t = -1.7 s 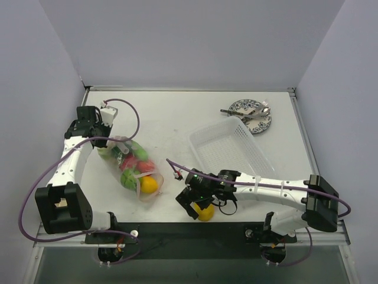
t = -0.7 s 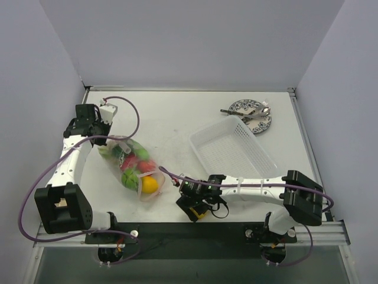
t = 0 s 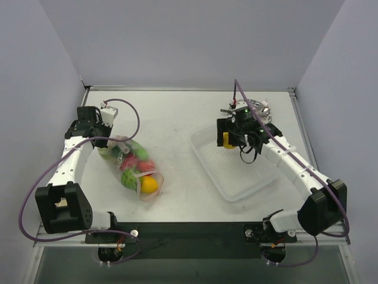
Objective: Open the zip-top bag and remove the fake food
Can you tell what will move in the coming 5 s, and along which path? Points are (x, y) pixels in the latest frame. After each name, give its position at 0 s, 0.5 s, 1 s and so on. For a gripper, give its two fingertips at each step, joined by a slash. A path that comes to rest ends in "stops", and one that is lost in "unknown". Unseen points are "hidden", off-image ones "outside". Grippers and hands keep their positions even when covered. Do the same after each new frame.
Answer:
clear zip-top bag: (132, 167) (132, 167) (132, 167) (131, 167) (130, 166) (130, 165) (135, 164) (140, 164) (139, 165) (136, 164) (134, 164)
yellow pear: (231, 140) (235, 147) (240, 153) (240, 154) (240, 154) (240, 154) (240, 154) hidden (240, 154) stops
yellow lemon: (149, 185) (149, 185) (149, 185) (150, 185) (150, 187) (150, 186) (160, 168) hidden (221, 146) (222, 147) (223, 149)
small striped green watermelon: (130, 179) (130, 179) (130, 179) (131, 178) (131, 178) (130, 177) (139, 173) (147, 174) (147, 177) (145, 180) (144, 178)
red tomato: (146, 167) (146, 167) (146, 167) hidden hidden hidden (162, 174) (163, 175) (160, 176) stops
red dragon fruit: (129, 162) (129, 162) (129, 162) (129, 162) (128, 161) (128, 160) (136, 162) (141, 165) (139, 163) (137, 162) (136, 162)
dark green avocado: (119, 154) (119, 154) (119, 154) (119, 154) (119, 153) (119, 153) (122, 157) (124, 161) (122, 161) (120, 164) (119, 166)
robot's left gripper: (105, 143)/(105, 143) (105, 143)/(105, 143) (105, 144)/(105, 144) (104, 144)/(104, 144) (104, 144)/(104, 144) (104, 144)/(104, 144) (104, 145)/(104, 145) (104, 145)/(104, 145) (106, 135)/(106, 135) (104, 148)/(104, 148) (106, 147)/(106, 147)
robot's right gripper: (218, 142)/(238, 141) (197, 141)/(217, 137) (175, 185)/(176, 184) (155, 189)/(159, 183) (143, 194)/(152, 179) (143, 194)/(153, 178) (154, 184)/(161, 174) (193, 154)/(204, 149) (206, 147)/(226, 143) (178, 175)/(180, 173) (151, 191)/(161, 178)

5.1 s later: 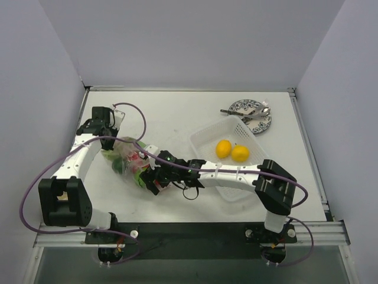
small striped green watermelon: (144, 177) (142, 177) (135, 174) (144, 172) (190, 144) hidden hidden (243, 169) stops
red tomato: (158, 179) (155, 178) (151, 180) (155, 180) (155, 178) (154, 177) (154, 177) (154, 177) (152, 175) (161, 168) (192, 160)
light green cucumber: (141, 149) (141, 148) (144, 148) (143, 149) (144, 151) (145, 152) (145, 152) (144, 150) (145, 148) (148, 147) (149, 147)
robot's right gripper: (147, 187)/(158, 174) (135, 184)/(146, 169) (128, 184)/(138, 169) (142, 186)/(151, 173) (185, 147)/(198, 139) (200, 141)/(220, 136) (163, 179)/(168, 171) (145, 190)/(157, 174) (144, 179)/(159, 165) (155, 178)/(164, 169) (208, 135)/(221, 132)

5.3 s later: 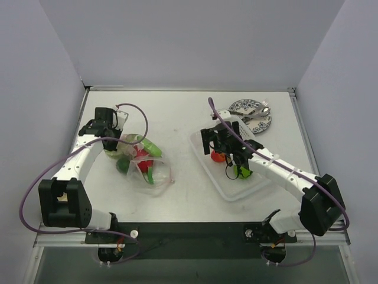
clear zip-top bag: (139, 163) (136, 162) (133, 160) (133, 158) (137, 156) (141, 154) (143, 152) (143, 152) (148, 154) (150, 156) (148, 157)
yellow pear: hidden hidden (242, 154) (242, 154) (242, 154) (242, 154) (242, 154) hidden hidden (241, 158) (233, 161)
yellow lemon: hidden (227, 146) (227, 146) (227, 146) (227, 146) (227, 146) (227, 146) (223, 146) (212, 146) (204, 145) (200, 143)
small striped green watermelon: (243, 169) hidden hidden (243, 169) (243, 169) (243, 169) (243, 169) (242, 170) (240, 174) (239, 176) hidden
red tomato: (219, 156) (218, 162) (224, 161) (224, 161) (224, 161) (224, 161) (224, 161) (224, 162) hidden hidden hidden
red dragon fruit: (143, 161) (141, 159) (139, 157) (137, 156) (145, 156) (162, 157) (195, 143) (227, 127) (226, 137) (224, 144) (219, 146)
light green cucumber: (150, 147) (148, 146) (146, 145) (150, 146) (151, 143) (152, 143) (150, 144) (153, 147) (166, 160) (172, 168) (171, 169)
dark green avocado: (123, 166) (123, 166) (123, 166) (123, 166) (130, 162) (141, 159) (145, 158) (146, 159) (155, 162) (159, 164) (158, 164)
white cauliflower with green leaves: (120, 148) (120, 148) (120, 148) (120, 148) (123, 149) (125, 151) (123, 152) (125, 153) (133, 154) (136, 156) (135, 158)
white perforated plastic basket: (234, 158) (234, 158) (234, 158) (234, 158) (234, 158) (234, 158) (234, 158) (234, 158) (234, 156) (231, 156) (223, 157)
robot's left gripper: (111, 148)/(111, 148) (111, 148)/(111, 148) (112, 148)/(112, 148) (111, 148)/(111, 148) (109, 147)/(109, 147) (104, 142)/(104, 142) (100, 143)/(100, 143) (102, 143)/(102, 143) (115, 126)/(115, 126) (115, 133)/(115, 133) (110, 144)/(110, 144)
robot's right gripper: (206, 145)/(226, 140) (170, 171)/(171, 169) (144, 178)/(158, 165) (139, 182)/(152, 170) (157, 176)/(157, 176) (174, 167)/(175, 167) (197, 169)/(197, 169) (227, 146)/(238, 146) (207, 156)/(228, 151) (196, 172)/(209, 166) (179, 167)/(191, 161)

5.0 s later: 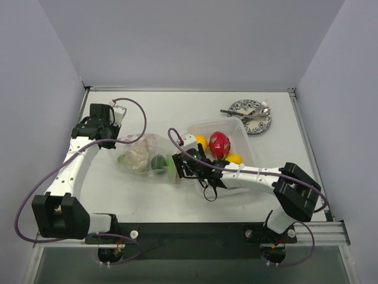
clear zip-top bag: (148, 157) (148, 157) (146, 157) (144, 157) (141, 157) (141, 155) (144, 153) (144, 153) (142, 153) (137, 153) (138, 154)
yellow pear: (233, 161) (229, 163) (235, 161) (237, 159) stops
red tomato: hidden (204, 174) (211, 171) (215, 168) (217, 167) (217, 167) hidden (216, 169) hidden hidden hidden
light green cucumber: (171, 169) (170, 166) (168, 166) (167, 167) (164, 167) (168, 159) (202, 146) (238, 157) (231, 161) stops
dark green avocado: (158, 164) (155, 163) (153, 163) (150, 164) (148, 163) (149, 161) (153, 157) (159, 157) (158, 158) (157, 159) hidden
white perforated plastic basket: (223, 157) (219, 159) (227, 156) (229, 155) stops
robot's left gripper: (110, 144)/(110, 144) (106, 146)/(106, 146) (97, 147)/(97, 147) stops
robot's right gripper: (179, 167)/(191, 161) (185, 167)/(200, 161) (186, 160)/(202, 153) (163, 174)/(173, 168) (152, 173)/(167, 164) (165, 175)/(171, 171) (202, 153)/(210, 151) (191, 162)/(211, 153) (165, 164)/(182, 154) (147, 169)/(163, 160) (167, 171)/(185, 162)

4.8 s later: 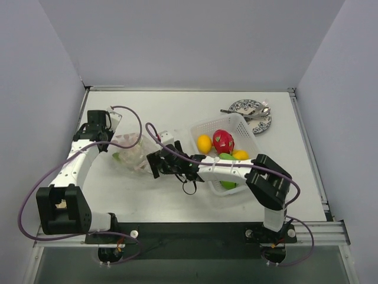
clear zip-top bag: (137, 153) (140, 154) (138, 153) (139, 153) (140, 153) (139, 153) (137, 152) (137, 151) (138, 151) (140, 145) (151, 148)
dark green avocado: hidden (158, 160) (158, 160) (158, 159) (158, 159) (159, 159) hidden hidden hidden (168, 157) (208, 151)
white cauliflower with green leaves: (131, 155) (131, 154) (132, 154) (132, 154) (132, 154) (132, 154) (132, 154) (132, 153) (132, 152) (132, 145) (142, 148)
robot's left gripper: (99, 147)/(99, 147) (100, 147)/(100, 147) (101, 147)/(101, 147) (101, 150)/(101, 150) (102, 150)/(102, 150) (103, 150)/(103, 150) (103, 150)/(103, 150) (103, 150)/(103, 150) (104, 150)/(104, 150) (109, 125)/(109, 125) (125, 129)/(125, 129)
robot's right gripper: (152, 169)/(170, 160) (169, 172)/(172, 170) (155, 172)/(166, 165) (158, 171)/(170, 165) (161, 168)/(162, 168) (155, 168)/(157, 167) (146, 160)/(163, 151) (150, 158)/(167, 149) (151, 161)/(165, 154) (163, 162)/(174, 157) (210, 141)/(231, 142)

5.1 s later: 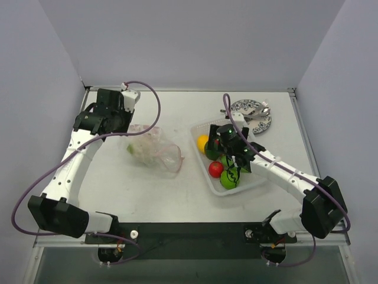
clear zip-top bag: (152, 149) (155, 157) (152, 157) (146, 153) (144, 150) (142, 148) (146, 149) (149, 150) (152, 146) (155, 143) (154, 143)
light green cucumber: (235, 164) hidden (243, 168) (244, 169) (245, 169) (245, 169) (245, 169) hidden hidden (245, 170) (245, 170)
white cauliflower with green leaves: (143, 149) (141, 153) (141, 152) (139, 151) (137, 149) (136, 147) (143, 150) (161, 153) (196, 140) (229, 128) (217, 126)
robot's left gripper: (126, 129)/(126, 129) (119, 139)/(119, 139) (119, 138)/(119, 138) (119, 140)/(119, 140) (119, 143)/(119, 143) (119, 144)/(119, 144) (115, 144)/(115, 144) (108, 141)/(108, 141) (102, 139)/(102, 139) stops
robot's right gripper: (211, 141)/(232, 143) (191, 157)/(206, 152) (174, 165)/(181, 162) (151, 165)/(168, 158) (142, 160)/(160, 155) (148, 158)/(151, 158) (158, 160)/(158, 160) (172, 162)/(172, 162) (189, 141)/(189, 141) (223, 122)/(223, 122) (222, 120)/(234, 122)

